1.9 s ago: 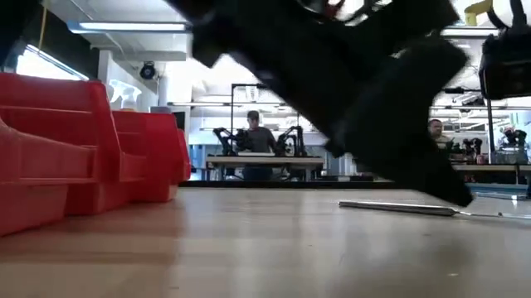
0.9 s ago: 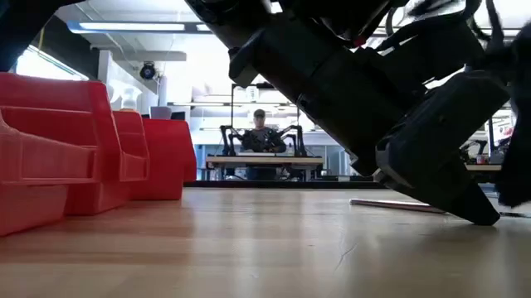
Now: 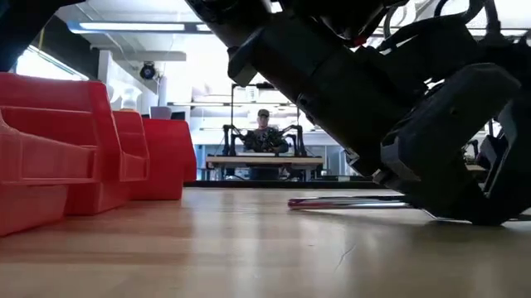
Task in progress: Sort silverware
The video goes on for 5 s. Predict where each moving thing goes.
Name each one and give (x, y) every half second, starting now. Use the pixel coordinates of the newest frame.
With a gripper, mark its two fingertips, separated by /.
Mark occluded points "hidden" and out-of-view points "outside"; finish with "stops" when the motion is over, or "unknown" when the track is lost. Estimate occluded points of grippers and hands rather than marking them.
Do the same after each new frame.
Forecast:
silver table knife: (419, 207) (413, 208) (411, 207) (408, 201) (395, 169) hidden hidden hidden hidden hidden hidden
left gripper: (493, 223)/(478, 214) (403, 210)/(401, 202) (353, 213)/(353, 206) (353, 209)/(352, 205) (322, 172)/(325, 168) outside outside outside outside outside outside
right gripper: (490, 223)/(495, 217) (488, 224)/(494, 219) (489, 224)/(492, 219) (490, 224)/(483, 215) outside outside outside (257, 12)/(274, 10) (236, 96)/(252, 100) (187, 174)/(203, 182) (188, 167)/(201, 177)

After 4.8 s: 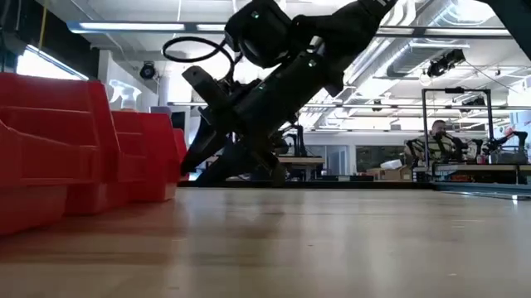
silver table knife: (501, 196) (501, 196) (501, 196) (501, 196) (501, 196) (501, 196) (501, 196) (501, 196) (501, 196) (492, 196) (478, 196)
right gripper: (182, 172)/(195, 184) (196, 160)/(211, 168) (197, 152)/(212, 159) (253, 138)/(264, 143) (408, 130)/(414, 128) (489, 165)/(502, 163) (489, 189)/(505, 187) (489, 191)/(495, 190) (501, 191)/(507, 190) (509, 192)/(515, 191) (514, 194)/(520, 193)

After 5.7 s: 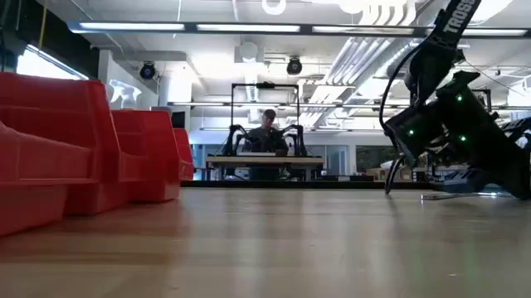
silver table knife: (458, 196) (454, 196) (447, 196) (428, 197) (408, 200) (389, 203) (373, 206) (370, 209) (367, 213) (370, 213) (410, 212)
silver table knife: (480, 194) (476, 194) (468, 195) (442, 196) (437, 196) stops
left gripper: outside outside outside outside outside outside outside outside (336, 194)/(330, 190) (350, 202)/(345, 199) (361, 205)/(357, 202)
right gripper: (521, 197)/(528, 195) (526, 195)/(529, 193) (517, 193)/(519, 192) (455, 195)/(460, 194) (423, 195)/(431, 195) (398, 194)/(411, 196) (378, 192)/(393, 197) (374, 188)/(390, 200) (370, 184)/(386, 202) (362, 184)/(380, 204) (357, 183)/(378, 202)

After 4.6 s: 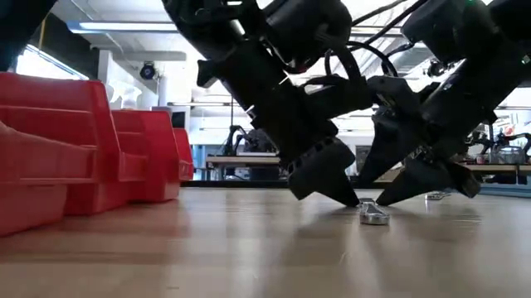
silver table knife: (372, 213) (419, 212) (408, 211) (430, 210) (411, 208) (404, 206) (412, 206) (421, 205) (419, 206) (379, 213) (368, 209)
left gripper: (354, 205)/(350, 202) (363, 205)/(358, 202) (370, 205)/(366, 202) (384, 166)/(377, 162) (374, 175)/(368, 171) (362, 212)/(357, 208) (375, 212)/(367, 207) (387, 211)/(378, 206) (385, 211)/(379, 206) (375, 213)/(378, 207) (384, 217)/(385, 213)
right gripper: (359, 185)/(378, 204) (356, 183)/(377, 201) (358, 175)/(373, 198) (437, 164)/(446, 174) (494, 205)/(487, 191) (468, 208)/(461, 197) (427, 202)/(432, 205) (386, 196)/(404, 213) (381, 194)/(397, 213) stops

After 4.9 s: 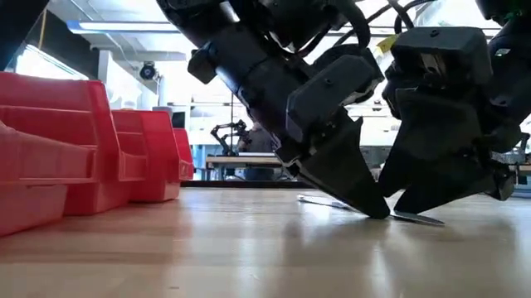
silver table knife: (370, 209) (358, 208) (356, 206) (359, 205) (353, 205) (345, 205) (326, 178) (261, 70) hidden hidden hidden
left gripper: (382, 217)/(384, 213) (388, 217)/(389, 213) (396, 218)/(396, 214) (399, 219)/(399, 214) (345, 186)/(348, 181) (302, 208)/(309, 196) (296, 187)/(301, 183) (246, 79)/(252, 74) outside outside outside
right gripper: (381, 195)/(397, 212) (381, 201)/(394, 211) (395, 202)/(410, 210) (409, 212)/(418, 212) (412, 219)/(417, 214) (411, 220)/(414, 214) (415, 220)/(409, 212) outside outside (398, 84)/(411, 96) (420, 144)/(430, 149)

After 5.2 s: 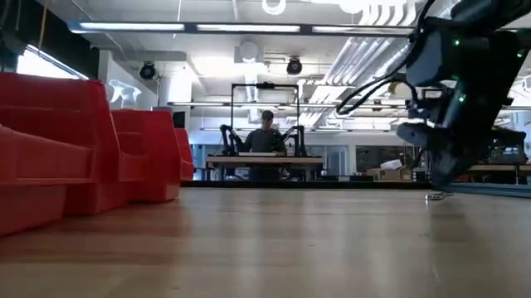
silver table knife: (437, 196) (402, 204) (382, 207) (362, 209) (345, 210) (344, 207) (363, 211) (355, 208) (347, 206) (338, 204) (330, 206)
left gripper: outside outside outside outside (315, 179)/(317, 176) (302, 214)/(304, 209) (291, 211)/(293, 207) (319, 214)/(321, 210) (347, 217)/(349, 212) (360, 218)/(361, 211) (319, 212)/(323, 203)
right gripper: (435, 184)/(442, 185) (392, 167)/(399, 168) (388, 160)/(394, 160) (384, 152)/(390, 151) (391, 159)/(396, 157) (434, 203)/(438, 201) (436, 185)/(441, 184) (423, 198)/(428, 195) (410, 210)/(415, 206) (400, 220)/(405, 215) (400, 221)/(405, 216)

